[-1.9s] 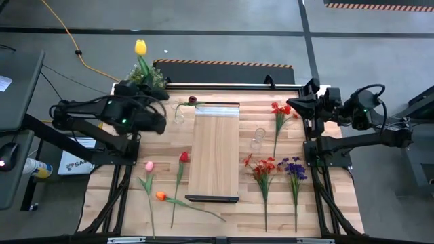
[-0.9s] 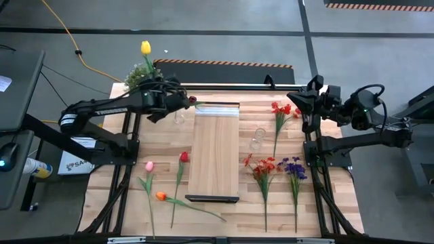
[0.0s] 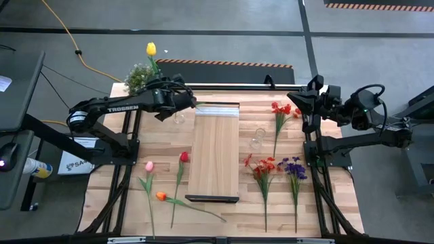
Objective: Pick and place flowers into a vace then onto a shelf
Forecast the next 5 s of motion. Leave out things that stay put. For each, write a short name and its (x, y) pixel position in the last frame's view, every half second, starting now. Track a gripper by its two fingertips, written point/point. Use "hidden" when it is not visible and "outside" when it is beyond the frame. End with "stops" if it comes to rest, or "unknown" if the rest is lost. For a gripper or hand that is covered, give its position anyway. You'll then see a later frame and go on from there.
yellow tulip: (160, 76) (162, 77) (163, 78) (164, 80) (165, 85) (166, 92) (167, 94) stops
robot's left gripper: (157, 72)/(159, 71) (158, 72)/(160, 72) (157, 74)/(161, 73) (159, 75)/(162, 74) (159, 76)/(163, 75) (156, 77)/(165, 74) (156, 76)/(167, 74) (158, 72)/(171, 72) (182, 95)/(191, 103) (168, 143)/(177, 147) (150, 169)/(161, 169)

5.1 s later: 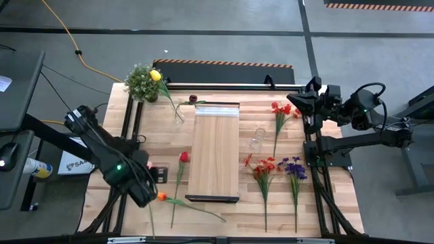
pink tulip: (149, 195) (149, 195) (149, 195) (149, 195) (149, 195) (149, 195) (154, 182) (162, 160) (164, 133) (159, 99) (160, 87)
robot's left gripper: (145, 175)/(156, 175) (144, 187)/(154, 187) (142, 184)/(152, 183) (144, 183)/(154, 183) (144, 182)/(154, 182) (146, 181)/(151, 181) (149, 172)/(150, 172) (157, 153)/(159, 153) (171, 126)/(172, 126) (158, 86)/(159, 86) (156, 68)/(158, 68)

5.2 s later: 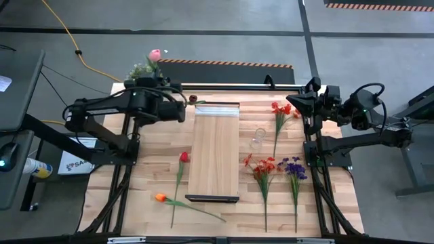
pink tulip: (161, 83) (164, 83) (166, 84) (167, 86) (168, 87) (169, 90) (170, 94) stops
robot's left gripper: (156, 67)/(158, 67) (158, 69)/(160, 68) (160, 70)/(161, 70) (161, 72)/(163, 72) (160, 74)/(166, 73) (162, 77)/(167, 76) (161, 79)/(172, 79) (168, 79)/(185, 85) (183, 123)/(195, 135) (159, 157)/(175, 162) (162, 174)/(177, 177)

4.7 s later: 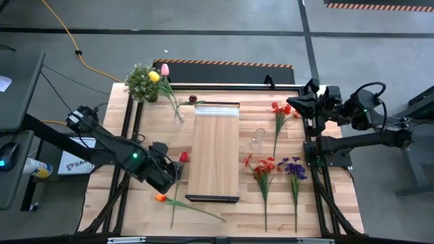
robot's left gripper: (160, 164)/(175, 168) (159, 185)/(174, 186) (159, 202)/(174, 200) (158, 204)/(174, 202) (165, 191)/(176, 199) (160, 179)/(172, 187) (165, 167)/(179, 171) (165, 164)/(180, 168) (161, 171)/(175, 172) (164, 170)/(177, 171) (168, 172)/(181, 174)

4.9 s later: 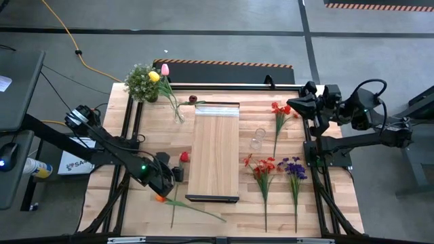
red tulip: (178, 186) (178, 186) (178, 186) (178, 186) (178, 186) (178, 186) (175, 186) (174, 180) (172, 169) (170, 156) (167, 144)
robot's left gripper: (168, 171)/(181, 173) (168, 174)/(181, 176) (167, 173)/(180, 175) (166, 173)/(179, 176) (166, 174)/(180, 176) (167, 173)/(180, 175) (166, 172)/(177, 174) (168, 171)/(172, 171) (171, 159)/(173, 158) (168, 147)/(169, 147) (166, 136)/(167, 136)

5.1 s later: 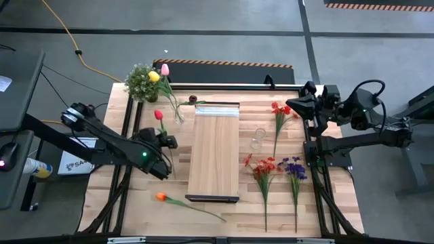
red tulip: (166, 141) (165, 116) (158, 95) (160, 84) (168, 75) (176, 70) (176, 72) (174, 80) (173, 81) (170, 78) (167, 74)
robot's left gripper: (164, 132)/(165, 132) (167, 107)/(168, 108) (159, 84)/(160, 85) (156, 72)/(157, 72) (161, 62)/(162, 62) (175, 62)/(177, 62) (174, 63)/(176, 63) (173, 69)/(174, 69) (171, 71)/(172, 71) (167, 68)/(168, 68) (162, 63)/(163, 62)
robot's right gripper: (285, 102)/(285, 102) (285, 101)/(285, 101) (284, 103)/(284, 103) (285, 95)/(285, 95) stops

